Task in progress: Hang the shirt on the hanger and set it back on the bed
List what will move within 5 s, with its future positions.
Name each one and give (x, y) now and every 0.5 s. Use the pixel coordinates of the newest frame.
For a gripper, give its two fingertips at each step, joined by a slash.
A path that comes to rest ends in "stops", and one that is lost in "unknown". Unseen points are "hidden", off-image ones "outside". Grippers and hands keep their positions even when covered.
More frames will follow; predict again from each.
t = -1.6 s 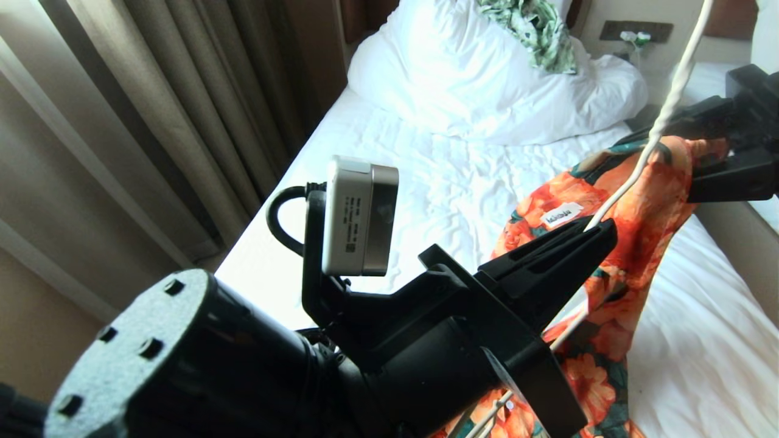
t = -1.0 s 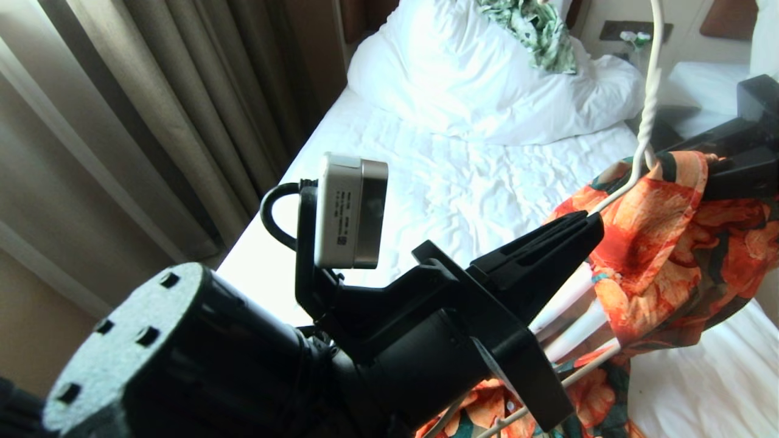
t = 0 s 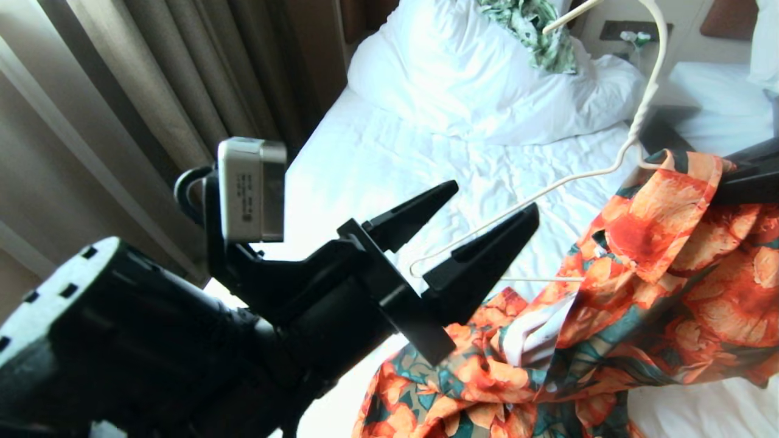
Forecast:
orange floral shirt: (596, 322) (596, 322) (596, 322) (596, 324) (593, 333) (589, 339) (570, 316) (552, 294) (537, 278) (550, 308) (563, 339)
white wire hanger: (615, 195) (616, 192) (617, 190) (618, 192) (618, 209) (615, 222) (570, 182) (524, 142) (492, 114) (547, 165) (602, 216)
robot's left gripper: (457, 190)/(539, 222) (388, 179)/(456, 201) (383, 197)/(386, 198) (352, 213)/(353, 214) (350, 241)/(351, 241) (380, 266)/(381, 267) (389, 277)/(389, 277) (380, 272)/(381, 273) (376, 269)/(377, 269) (378, 272)/(379, 272) (416, 283)/(417, 284)
robot's right gripper: (652, 195)/(651, 191) (655, 192)/(655, 189) (647, 194)/(647, 190) (655, 189)/(655, 185) (658, 191)/(658, 188) (638, 227)/(638, 224) (572, 201)/(573, 199) (505, 129)/(506, 128) (498, 109)/(500, 108) (587, 208)/(588, 206) (633, 249)/(635, 247)

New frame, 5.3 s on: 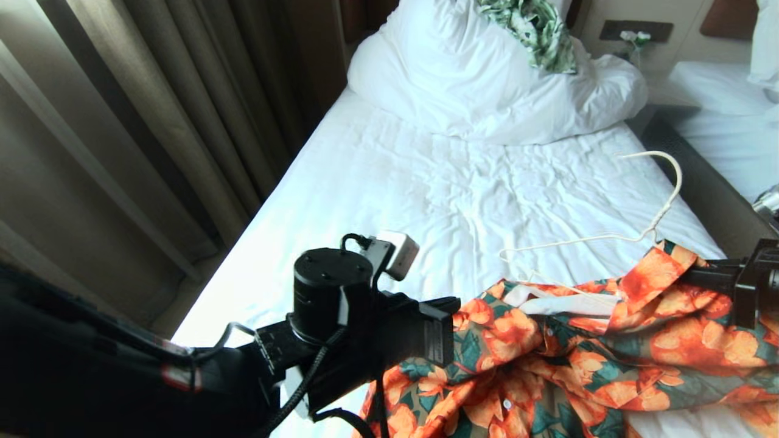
orange floral shirt: (572, 359) (575, 359) (578, 359) (576, 357) (574, 355) (572, 353) (572, 353) (572, 351) (573, 331) (577, 310) (570, 312)
white wire hanger: (639, 249) (645, 251) (650, 253) (649, 250) (647, 247) (645, 244) (640, 243) (637, 239) (644, 202) (658, 156) (661, 159)
robot's left gripper: (456, 304)/(457, 304) (490, 320)/(491, 321) (519, 318)/(520, 319) (505, 298)/(527, 305) (480, 284)/(521, 302) (470, 289)/(515, 313) (475, 304)/(521, 330) (492, 310)/(495, 311) (488, 288)/(489, 288) (479, 294)/(480, 295) (446, 266)/(447, 266)
robot's right gripper: (649, 267)/(650, 265) (666, 282)/(668, 280) (653, 265)/(655, 263) (648, 265)/(649, 264) (643, 261)/(645, 260) (645, 254)/(646, 253) (638, 255)/(640, 254) (635, 252)/(637, 251) (637, 221)/(638, 220) (661, 172)/(662, 171) (666, 188)/(665, 187)

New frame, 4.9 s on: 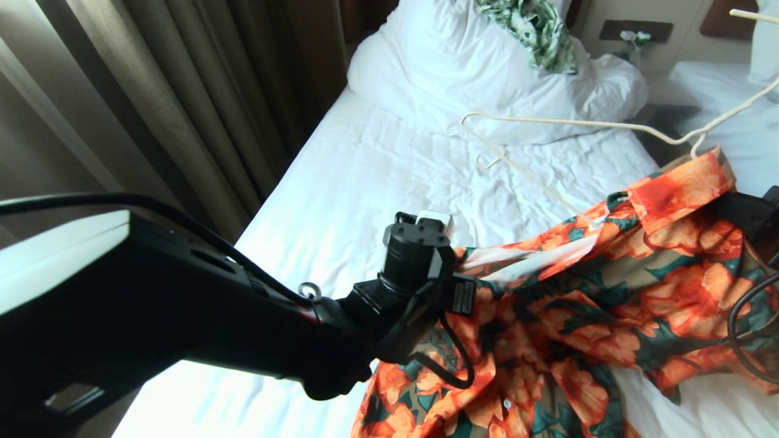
orange floral shirt: (572, 310) (558, 322) (552, 329) (548, 334) (540, 335) (536, 335) (539, 336) (549, 339) (557, 338) (563, 332) (566, 328)
white wire hanger: (663, 156) (642, 183) (632, 203) (628, 218) (612, 227) (602, 227) (602, 222) (602, 224) (606, 222) (614, 216) (609, 215)
robot's left gripper: (454, 271)/(455, 271) (401, 240)/(402, 240) (405, 223)/(405, 223) (400, 213)/(401, 213) (400, 193)/(401, 194) (436, 189)/(437, 189) (485, 201)/(487, 202) (592, 255)/(594, 256) (630, 290)/(632, 291) (605, 310)/(693, 360) (565, 282)/(690, 346)
robot's right gripper: (665, 186)/(665, 185) (657, 217)/(656, 215) (643, 228)/(641, 227) (642, 251)/(641, 249) (631, 261)/(630, 259) (618, 255)/(617, 253) (619, 252)/(617, 250) (621, 270)/(619, 268) (633, 262)/(630, 259) (634, 256)/(632, 254) (629, 253)/(627, 250)

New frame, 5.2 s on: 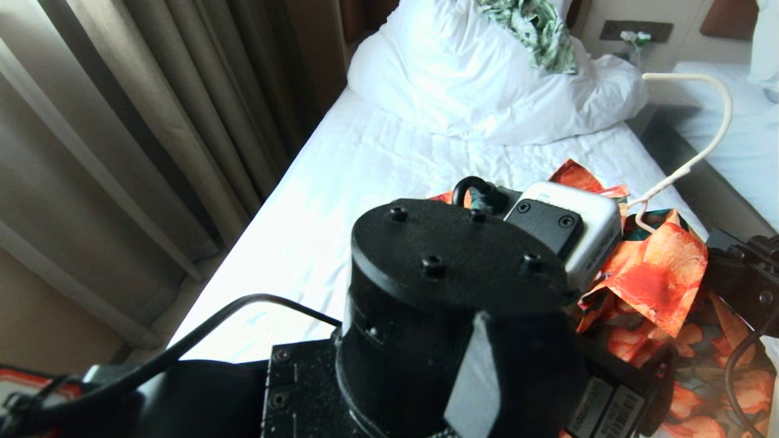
robot's left gripper: (546, 289)/(673, 360) (554, 265)/(636, 303) (618, 208)/(621, 209) (602, 184)/(687, 214) (581, 167)/(690, 207) (583, 154)/(705, 193) (609, 158)/(670, 177) (634, 170)/(641, 172) (635, 165)/(641, 167) (588, 155)/(594, 157) (554, 139)/(558, 140)
robot's right gripper: (623, 252)/(621, 250) (619, 251)/(618, 248) (617, 248)/(615, 246) (616, 247)/(614, 245) (617, 247)/(615, 245) (617, 248)/(615, 246) (615, 249)/(613, 247) (616, 248)/(614, 246) (623, 257)/(607, 240) (633, 264)/(608, 231) (641, 265)/(617, 224)

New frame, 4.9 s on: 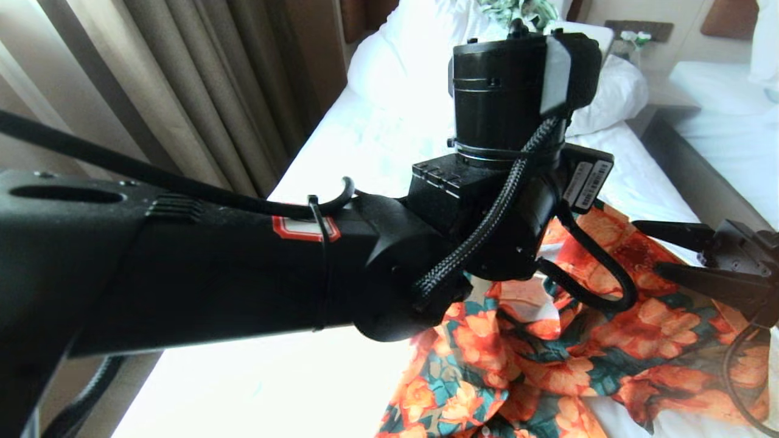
orange floral shirt: (554, 335) (559, 333) (569, 337) (568, 339) (560, 335) (552, 329) (542, 319) (507, 310) (473, 301) (431, 286) (398, 272)
white wire hanger: hidden hidden hidden hidden (566, 213) (564, 206) (554, 189) (513, 166) (472, 143) (421, 115) (388, 99)
robot's left gripper: (556, 139)/(561, 141) (572, 141)/(577, 143) (641, 168)/(648, 170) (621, 152)/(628, 154) (587, 131)/(593, 132) (560, 126)/(566, 127) (537, 113)/(543, 114) (507, 101)/(512, 102) (465, 88)/(470, 89) (404, 67)/(408, 68) (374, 41)/(378, 41)
robot's right gripper: (641, 265)/(616, 225) (647, 264)/(620, 221) (681, 303)/(620, 241) (687, 327)/(615, 256) (678, 320)/(620, 256) (687, 305)/(637, 245) (704, 285)/(659, 226) (740, 253)/(710, 199) (759, 239)/(734, 186) (760, 215)/(723, 183) (742, 214)/(704, 183)

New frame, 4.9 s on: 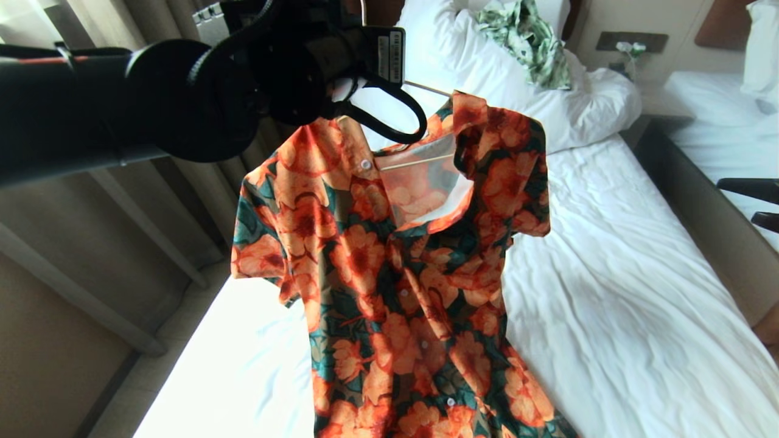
orange floral shirt: (396, 274) (404, 268) (401, 263) (401, 254) (403, 241) (423, 234) (433, 229) stops
white wire hanger: (387, 100) (389, 97) (389, 97) (390, 94) (392, 91) (417, 97) (425, 91) (428, 87) stops
robot's left gripper: (376, 44)/(380, 45) (373, 39)/(377, 40) (374, 39)/(378, 40) (373, 36)/(378, 36) (369, 28)/(374, 28) (397, 35)/(401, 35) (403, 29)/(407, 29) (402, 21)/(406, 21) stops
robot's right gripper: (744, 214)/(706, 182) (740, 216)/(701, 184) (726, 210)/(706, 193) (709, 203)/(708, 203) (699, 206)/(698, 205) (703, 116)/(702, 117) (722, 64)/(720, 65) (744, 105)/(743, 105) (717, 72)/(716, 73) (671, 79)/(670, 80) (732, 130)/(733, 131)

